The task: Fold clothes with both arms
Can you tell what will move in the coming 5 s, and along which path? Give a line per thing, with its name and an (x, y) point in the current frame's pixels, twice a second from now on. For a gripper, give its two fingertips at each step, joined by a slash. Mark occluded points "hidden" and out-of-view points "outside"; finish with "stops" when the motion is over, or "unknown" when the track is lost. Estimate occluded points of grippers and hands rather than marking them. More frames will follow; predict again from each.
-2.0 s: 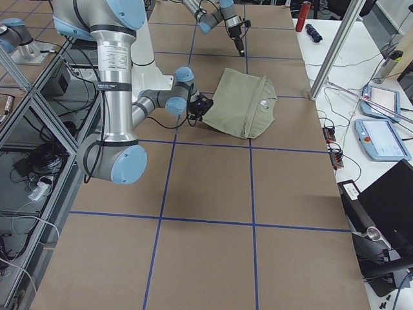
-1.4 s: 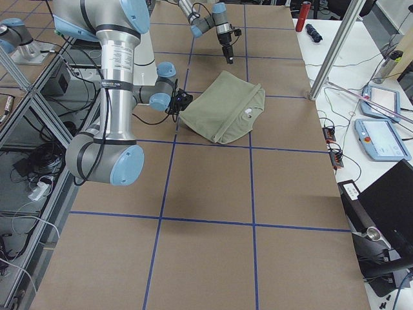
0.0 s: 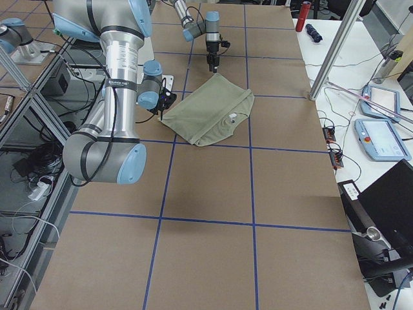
olive green shirt: (209, 110) (209, 110) (209, 110) (214, 108) (221, 104) (228, 101) (233, 98) (238, 96) stops
robot's left gripper: (211, 73)/(215, 74) (210, 75)/(213, 76) (212, 76)/(215, 78) (217, 77)/(217, 77) (231, 72)/(231, 72) (258, 71)/(258, 72) (275, 74)/(275, 74) (278, 74)/(279, 74) (272, 68)/(274, 69) (256, 60)/(258, 60) (251, 56)/(252, 56)
robot's right gripper: (159, 112)/(157, 114) (170, 103)/(161, 113) (179, 102)/(168, 113) (179, 102)/(169, 113) (179, 102)/(169, 113) (181, 99)/(171, 111) (186, 96)/(176, 107) (194, 96)/(184, 108) (196, 97)/(189, 109) (197, 91)/(194, 101) (201, 94)/(202, 103)

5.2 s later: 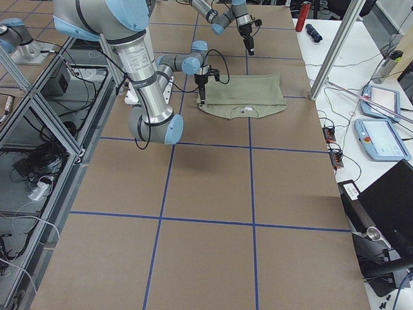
robot's right gripper: (201, 97)/(203, 105) (201, 101)/(203, 108) (199, 112)/(202, 119) (202, 107)/(205, 115) (214, 98)/(217, 106) (218, 103)/(221, 110) (222, 112)/(226, 120) (223, 112)/(227, 120) (221, 101)/(219, 110) (216, 100)/(208, 110) (211, 102)/(201, 112)

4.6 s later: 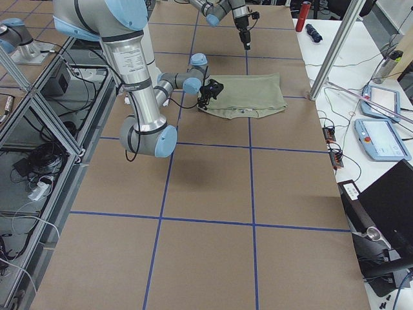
robot's left gripper: (246, 50)/(248, 51) (246, 50)/(248, 51) (246, 50)/(248, 51) (246, 50)/(248, 51) (245, 51)/(247, 51) (229, 61)/(231, 62) (207, 71)/(210, 73) (196, 76)/(199, 78) (195, 77)/(196, 78) (194, 74)/(194, 74) (187, 64)/(187, 64)
robot's right gripper: (215, 100)/(206, 110) (210, 103)/(200, 112) (207, 105)/(199, 112) (203, 108)/(203, 108) (202, 106)/(202, 106) (199, 105)/(198, 106) (198, 105)/(198, 105) (198, 104)/(198, 104) (198, 103)/(198, 103) (196, 102)/(196, 103) (191, 97)/(190, 97)

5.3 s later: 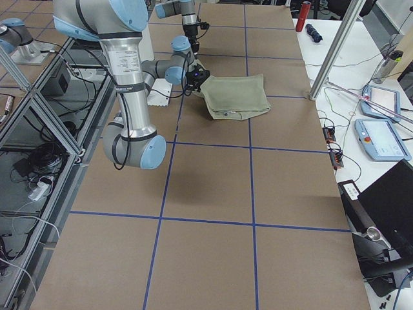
olive green shirt: (231, 95) (235, 95) (239, 94) (243, 95) (245, 96) stops
robot's left gripper: (198, 60)/(199, 60) (227, 56)/(227, 56) (241, 61)/(241, 61) (247, 65)/(247, 66) (256, 69)/(256, 69) (262, 66)/(264, 67) (260, 62)/(261, 63) (258, 44)/(258, 46) (258, 17)/(257, 20) outside outside
robot's right gripper: (202, 91)/(201, 91) (225, 89)/(225, 90) (238, 97)/(238, 97) (246, 101)/(246, 101) (256, 106)/(256, 107) (268, 110)/(264, 116) (272, 118)/(267, 130) (274, 145)/(273, 161) (275, 176)/(277, 196) (272, 192)/(275, 215) (268, 195)/(272, 218)

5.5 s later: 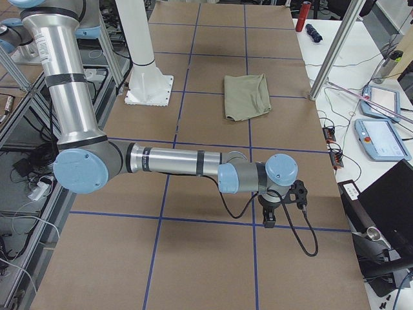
robot's left gripper: outside outside outside/(237, 1) outside outside outside outside stops
robot's right gripper: (264, 198)/(266, 222) (259, 202)/(261, 225) (255, 204)/(257, 227) (254, 202)/(256, 225) (258, 195)/(260, 216) (258, 191)/(260, 213) (258, 190)/(260, 212) stops

